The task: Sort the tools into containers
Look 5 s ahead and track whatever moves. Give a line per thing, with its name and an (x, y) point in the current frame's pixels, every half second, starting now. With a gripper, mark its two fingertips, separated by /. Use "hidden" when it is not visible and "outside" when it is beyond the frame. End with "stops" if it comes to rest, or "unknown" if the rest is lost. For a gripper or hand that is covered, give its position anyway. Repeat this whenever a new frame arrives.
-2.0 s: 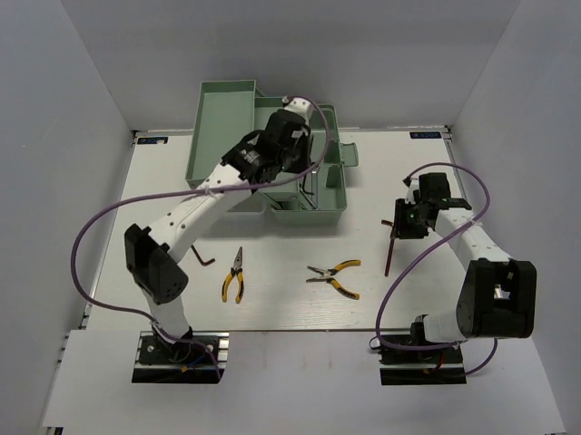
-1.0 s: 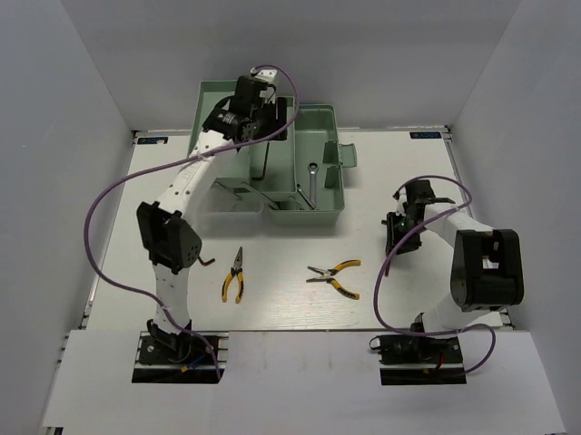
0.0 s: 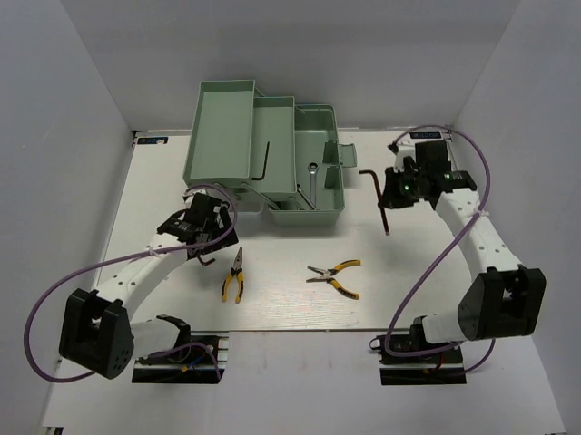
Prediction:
large brown hex key: (378, 199) (298, 156) (274, 156) (272, 161) stops
medium brown hex key: (199, 251) (199, 251) (199, 251) (200, 250) (201, 249) (207, 251) (220, 237) (261, 184) (273, 142) (283, 165) (283, 165)
robot's left gripper: (202, 250)/(230, 240) (194, 249)/(219, 236) (194, 255)/(210, 245) (194, 254)/(202, 248) (196, 251)/(197, 250) (201, 258)/(202, 257) (219, 242)/(221, 241) (259, 182)/(261, 182) (271, 143)/(273, 143) (269, 148)/(284, 148) (245, 169)/(264, 172)
robot's right gripper: (379, 203)/(379, 203) (285, 150)/(285, 150) (274, 149)/(281, 151) (300, 156)/(310, 158) (336, 182)/(344, 187) (352, 192)/(363, 196) (360, 216)/(362, 216) (349, 257)/(354, 249) (352, 264)/(356, 249) (351, 267)/(351, 248) (350, 266)/(344, 252)

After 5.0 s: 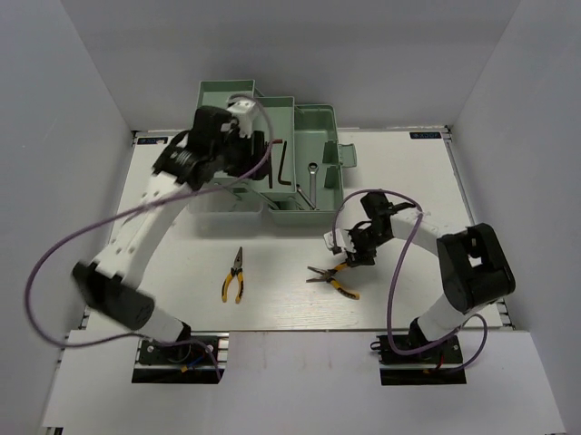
open yellow-handled pliers: (335, 278) (338, 283) (301, 227) (230, 138) (219, 138) (216, 150) (219, 155) stops
closed yellow-handled pliers: (234, 276) (234, 276) (234, 276) (234, 276) (234, 276) (234, 276) (234, 276) (236, 274) (260, 253) (262, 165) (239, 131)
robot's left gripper: (251, 165)/(269, 168) (209, 255)/(235, 255) (212, 268)/(235, 267) (210, 270)/(233, 268) (210, 272)/(232, 269) (211, 272)/(232, 269) (216, 273)/(229, 272) (223, 282)/(232, 281) (237, 284)/(239, 284) (261, 156)/(263, 156) (226, 130)/(228, 130)
robot's right gripper: (350, 266)/(344, 250) (347, 264)/(347, 264) (323, 220)/(322, 219) (255, 131)/(256, 129) (238, 136)/(239, 135) (233, 151)/(235, 148) (240, 141)/(243, 139) (349, 133)/(349, 133) (355, 200)/(371, 194) (368, 230)/(368, 230) (369, 231)/(369, 231)

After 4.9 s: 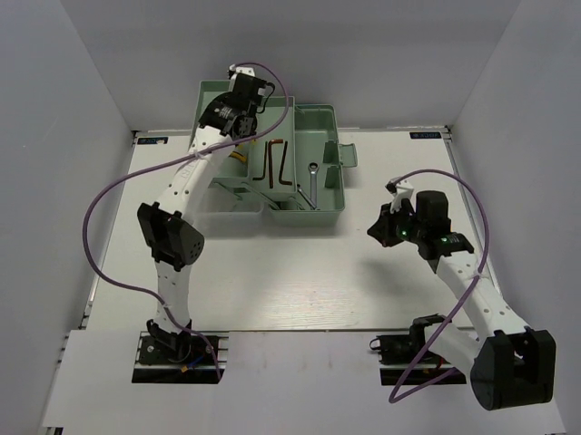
large brown hex key: (271, 161) (271, 161) (271, 161) (271, 161) (271, 161) (271, 161) (273, 162) (277, 162) (282, 160) (287, 160) hidden
medium brown hex key: (283, 165) (283, 165) (283, 165) (283, 165) (283, 165) (283, 165) (286, 166) (291, 166) (297, 164) (302, 162) (309, 161)
open yellow-handled pliers: (220, 156) (220, 156) (218, 156) (218, 156) (218, 156) (218, 156) (220, 159) (224, 161) (233, 159) (247, 156) (267, 154)
closed yellow-handled pliers: (241, 130) (231, 138) (230, 142) (230, 142) (230, 142) (230, 142) (231, 145) (235, 146) (243, 145) (255, 142) (275, 140)
robot's left gripper: (232, 128)/(234, 128) (214, 135)/(216, 135) (211, 137)/(225, 137) (179, 228)/(207, 221) (179, 266)/(203, 250) (160, 285)/(178, 261) (175, 291)/(195, 268) (219, 289)/(231, 271) (229, 274)/(235, 261) (224, 256)/(224, 256) (228, 234)/(228, 231)
robot's right gripper: (368, 230)/(368, 230) (367, 232)/(370, 230) (350, 245)/(352, 241) (282, 225)/(279, 210) (226, 225)/(225, 204) (220, 231)/(218, 212) (218, 216)/(218, 216) (228, 220)/(228, 220) (234, 217)/(234, 217) (235, 211)/(235, 211) (242, 201)/(242, 201)

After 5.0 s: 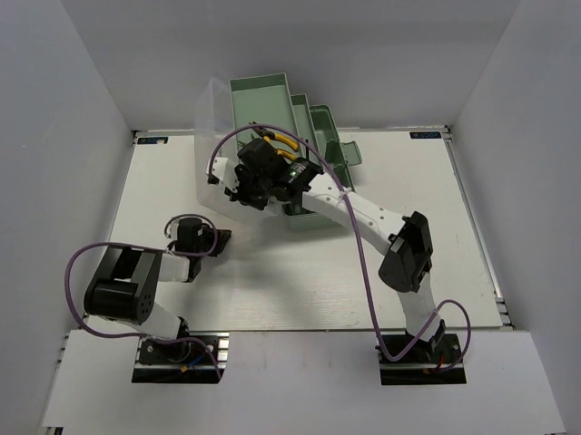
open yellow-handled pliers: (267, 154) (270, 154) (272, 154) (279, 155) (293, 153) (296, 166) (296, 167) (298, 167) (307, 167) stops
closed yellow-handled pliers: (275, 140) (278, 141) (281, 141) (288, 141) (301, 141) (310, 156) (310, 158) (313, 158) (322, 158) stops
green toolbox with clear lid: (275, 153) (276, 153) (277, 152) (282, 150) (293, 147) (302, 154) (303, 155) (306, 155) (314, 157) stops
robot's left gripper: (228, 234)/(228, 231) (218, 203)/(220, 195) (224, 196)/(227, 188) (221, 169)/(223, 161) (235, 146)/(237, 140) (267, 138)/(270, 133) (229, 124)/(233, 120) (258, 189)/(260, 188) (274, 190)/(276, 190) (234, 196)/(258, 192) (218, 200)/(244, 208)
robot's right gripper: (242, 201)/(242, 201) (244, 202)/(244, 202) (243, 192)/(245, 179) (368, 136)/(368, 136) (352, 187)/(352, 187) (339, 189)/(339, 189) (360, 179)/(360, 179) (352, 164)/(353, 163) (361, 162)/(362, 162) (369, 170)/(396, 162) (379, 230)/(407, 224)

